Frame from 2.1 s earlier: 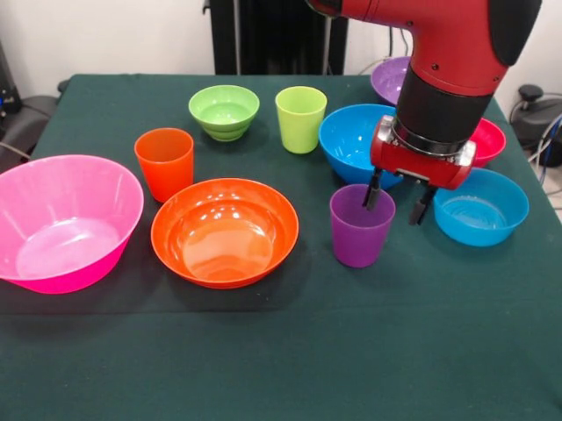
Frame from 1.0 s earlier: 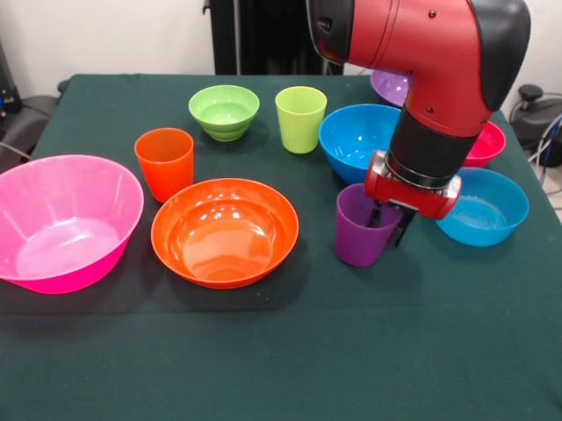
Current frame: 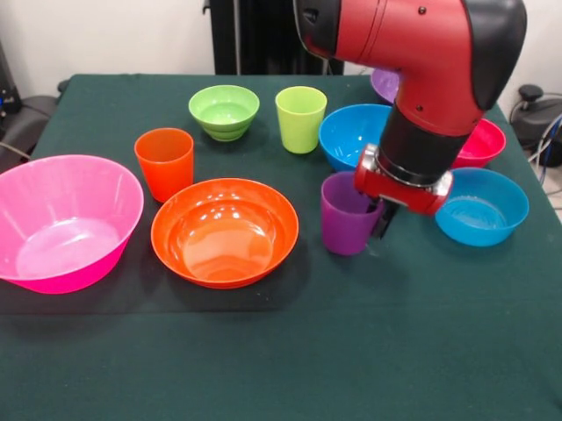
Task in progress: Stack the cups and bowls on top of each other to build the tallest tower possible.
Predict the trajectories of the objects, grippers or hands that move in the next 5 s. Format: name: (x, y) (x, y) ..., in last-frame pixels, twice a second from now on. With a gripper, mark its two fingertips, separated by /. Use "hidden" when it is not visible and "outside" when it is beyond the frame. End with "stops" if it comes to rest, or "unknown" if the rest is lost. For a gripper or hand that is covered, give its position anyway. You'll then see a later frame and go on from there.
purple cup: (350, 213) (335, 164) (303, 149) (259, 161) (223, 185) (199, 205) (198, 216) (198, 220) (200, 221) (196, 226) (196, 230)
gripper: (375, 246)/(375, 246) (367, 196)/(367, 196) (343, 174)/(343, 174) (301, 183)/(301, 183) (251, 212)/(251, 212) (227, 228)/(227, 228) (222, 241)/(222, 241) (227, 249)/(220, 246) (246, 265)/(217, 251) (241, 267)/(210, 254) (244, 266)/(212, 253)

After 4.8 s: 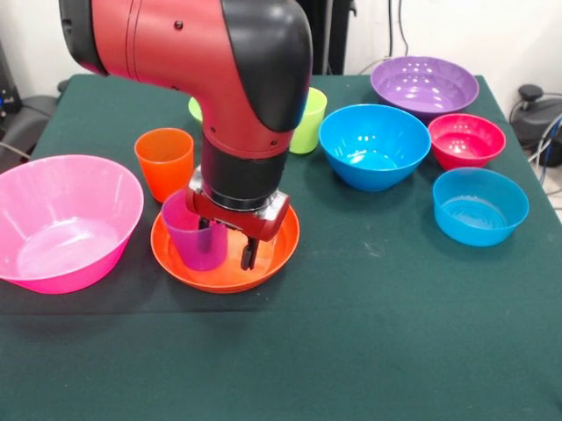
gripper: (242, 266)/(211, 253) (242, 256)/(210, 243) (234, 233)/(200, 218) (228, 218)/(193, 202) (245, 175)/(212, 161) (254, 145)/(223, 132) (257, 152)/(226, 140) (256, 147)/(225, 135) (249, 141)/(218, 128) (229, 158)/(199, 145) (208, 165)/(177, 152)

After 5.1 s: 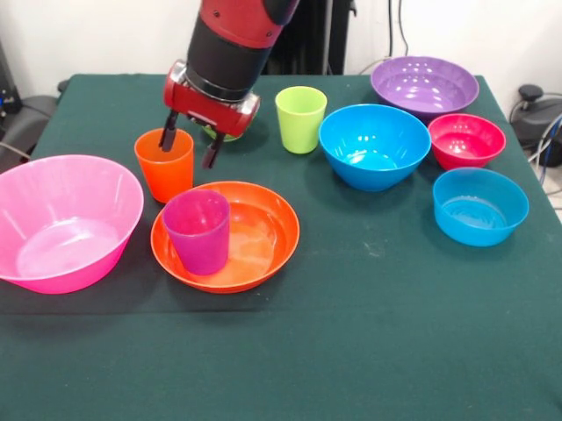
orange cup: (165, 164) (160, 162) (155, 161) (157, 159) (162, 152) (161, 148) (182, 126) (219, 102) (257, 123) (256, 166) (247, 197)
gripper: (202, 166)/(172, 153) (173, 167)/(145, 153) (172, 173)/(145, 160) (188, 174)/(162, 162) (191, 168)/(186, 165) (187, 167)/(187, 167) (210, 140)/(210, 140) (255, 125)/(255, 125) (290, 151)/(290, 151) (281, 196)/(281, 196) (273, 225)/(273, 225)

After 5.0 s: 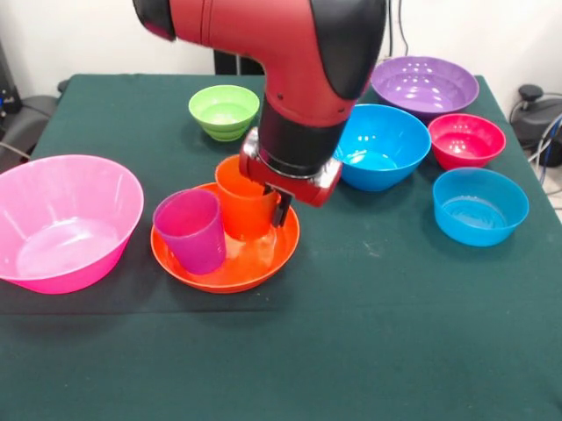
purple cup: (191, 231) (201, 231) (199, 230) (193, 230) (195, 231) (201, 221) (205, 213) stops
orange cup: (247, 197) (259, 213) (255, 212) (247, 209) (247, 208) (247, 194) (249, 185) stops
shallow orange bowl: (225, 237) (231, 237) (233, 238) (231, 238) (230, 239) (234, 227) (237, 218) stops
gripper: (272, 219)/(272, 219) (285, 239)/(285, 239) (280, 238)/(280, 238) (269, 234)/(269, 234) (270, 233)/(270, 233) (270, 219)/(270, 219) (271, 206)/(271, 206) (282, 223)/(255, 209) (283, 226)/(255, 212) (283, 215)/(254, 201) (291, 187)/(261, 171)

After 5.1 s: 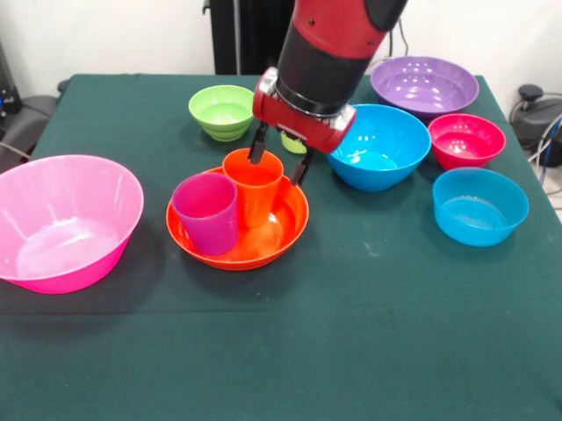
gripper: (292, 182)/(261, 165) (306, 173)/(274, 157) (349, 166)/(317, 150) (364, 127)/(333, 110) (339, 101)/(315, 83) (306, 120)/(290, 102) (291, 125)/(279, 107) (285, 122)/(275, 104) (288, 125)/(281, 106) (298, 126)/(292, 107) (310, 129)/(306, 110)

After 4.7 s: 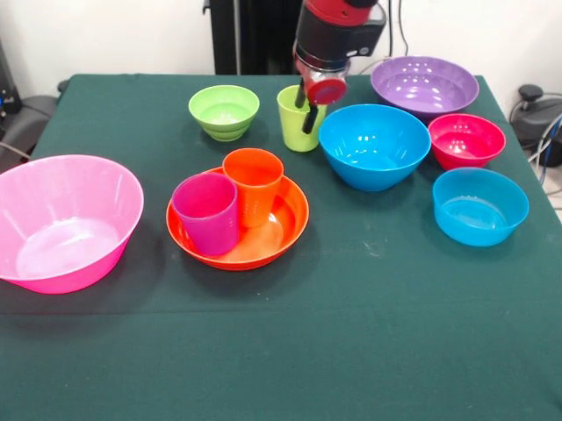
lime green cup: (302, 118) (302, 115) (304, 107) (307, 98) (313, 79) (321, 89) (318, 107) (338, 143) (335, 172) (309, 178) (290, 183)
gripper: (304, 128)/(298, 109) (311, 131)/(306, 113) (307, 131)/(305, 120) (306, 123)/(306, 123) (314, 106)/(314, 106) (330, 113)/(330, 113) (332, 135)/(332, 135) (354, 165)/(354, 165) (353, 199)/(353, 199) (326, 210)/(326, 210) (305, 212)/(305, 212)

